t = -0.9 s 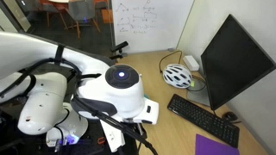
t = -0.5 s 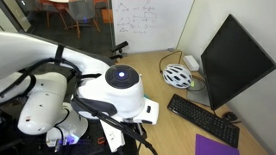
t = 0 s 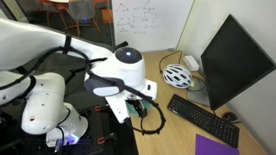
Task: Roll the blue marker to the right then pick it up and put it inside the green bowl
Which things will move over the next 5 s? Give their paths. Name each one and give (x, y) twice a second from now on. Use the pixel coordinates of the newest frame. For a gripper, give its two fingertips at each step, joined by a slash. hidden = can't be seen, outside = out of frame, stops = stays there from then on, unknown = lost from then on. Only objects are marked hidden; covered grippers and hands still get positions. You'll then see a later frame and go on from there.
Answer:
blue marker: hidden (135, 77) (135, 77) (135, 77) (135, 77) (137, 79) (139, 82) (143, 87) (148, 92) (152, 97) (155, 103)
gripper: (141, 115)/(132, 102) (132, 89)/(125, 80) (125, 84)/(121, 76) (134, 82)/(129, 75) (137, 77)/(134, 74) (142, 73)/(142, 73) (142, 76)/(140, 74) (144, 84)/(140, 78) (148, 91)/(144, 83) (152, 96)/(149, 90) (158, 101)/(152, 92)

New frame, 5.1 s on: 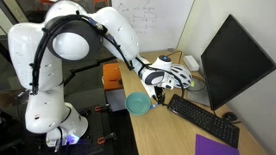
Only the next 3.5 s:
blue marker: (156, 105) (159, 109) hidden hidden hidden hidden hidden (135, 105)
gripper: (159, 103)/(153, 94) (161, 111)/(155, 101) (161, 115)/(156, 106) (161, 112)/(159, 109) (160, 105)/(159, 102) (153, 98)/(151, 96) (139, 102)/(138, 99) (141, 100)/(139, 97)

